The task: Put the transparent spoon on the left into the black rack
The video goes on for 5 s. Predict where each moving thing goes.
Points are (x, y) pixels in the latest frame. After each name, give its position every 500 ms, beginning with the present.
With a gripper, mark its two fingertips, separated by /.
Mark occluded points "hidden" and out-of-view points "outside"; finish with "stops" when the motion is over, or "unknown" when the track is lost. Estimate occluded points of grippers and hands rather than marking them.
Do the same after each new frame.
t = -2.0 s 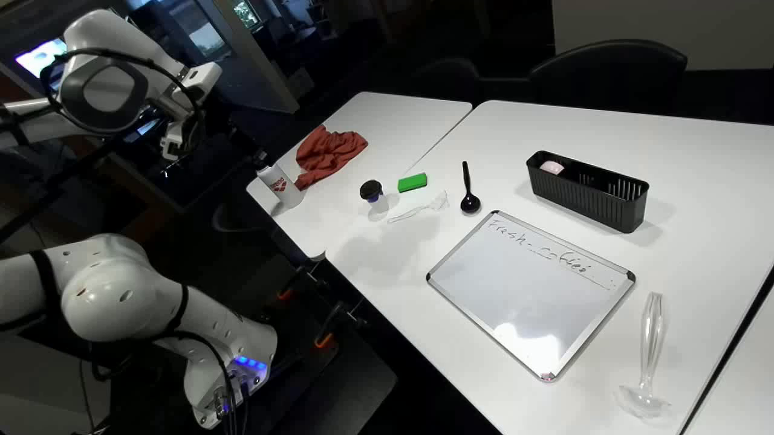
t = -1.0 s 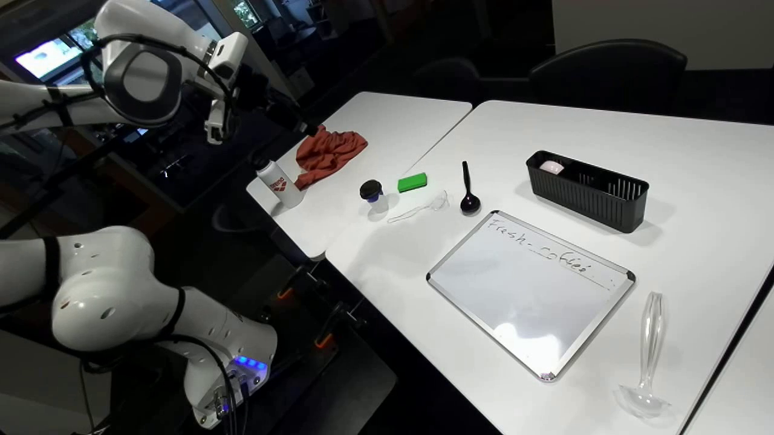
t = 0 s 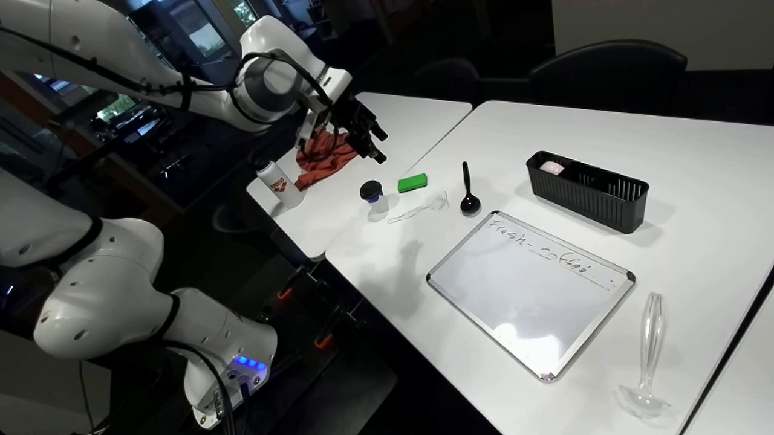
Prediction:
transparent plastic spoon: (421, 207) (421, 207) (421, 207) (421, 207) (421, 207) (421, 207) (421, 207) (422, 207) (424, 193) (433, 158) (463, 132)
gripper: (384, 158)/(384, 138) (394, 180)/(394, 158) (402, 194)/(403, 173) (413, 203)/(415, 182) (416, 213)/(417, 193) (420, 216)/(421, 197) (422, 218)/(423, 201) (424, 213)/(424, 207) (427, 203)/(427, 199) (436, 157)/(436, 154) (464, 131)/(465, 128)

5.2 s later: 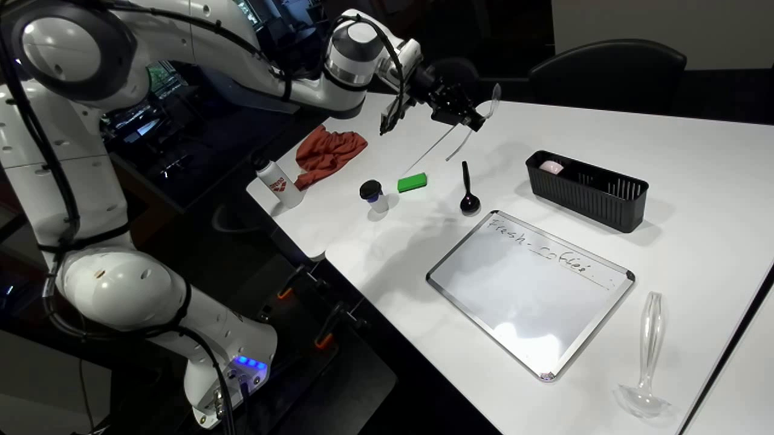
transparent plastic spoon: (478, 124) (495, 116) (512, 109) (573, 91) (618, 96) (631, 116) (636, 138) (637, 164) (642, 187) (631, 198) (631, 198)
gripper: (480, 127)/(482, 123) (517, 112)/(519, 108) (516, 109)/(518, 105) (580, 89)/(581, 84) (629, 97)/(629, 92) (637, 115)/(637, 110) (642, 142)/(641, 137) (642, 167)/(642, 161) (636, 173)/(639, 158) (615, 141)/(622, 110) (567, 98)/(588, 64)

